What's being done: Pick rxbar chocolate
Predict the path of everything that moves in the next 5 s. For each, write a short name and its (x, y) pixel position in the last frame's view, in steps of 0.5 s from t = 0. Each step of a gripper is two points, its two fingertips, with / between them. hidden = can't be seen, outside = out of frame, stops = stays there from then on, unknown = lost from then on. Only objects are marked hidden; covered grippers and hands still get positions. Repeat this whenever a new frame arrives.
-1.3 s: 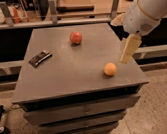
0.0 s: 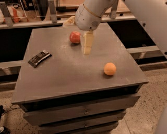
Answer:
robot gripper: (63, 26)/(86, 55) (57, 25)/(81, 53) (51, 25)/(75, 50) (43, 25)/(68, 48) (32, 26)/(58, 47) (32, 33)/(58, 49) (34, 37)/(60, 52) (32, 42)/(57, 55) (30, 45)/(55, 59) (31, 49)/(52, 62) (33, 55)/(47, 63)

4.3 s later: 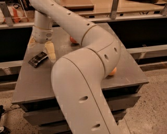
robot gripper: (30, 47)/(53, 61) (32, 53)/(49, 63) (34, 55)/(46, 63) (36, 56)/(44, 62) stops

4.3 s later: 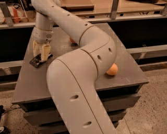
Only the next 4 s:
black RXBAR chocolate bar: (41, 59) (41, 59) (41, 58) (41, 58) (41, 58) (43, 57) (45, 52) (49, 51) (53, 57)
robot gripper: (36, 56)/(44, 62) (36, 56)/(44, 61) (36, 56)/(44, 61) (36, 55)/(44, 61) (37, 55)/(44, 60) (38, 54)/(45, 60) (40, 48)/(46, 55) (44, 45)/(50, 56) (49, 50)/(53, 62)

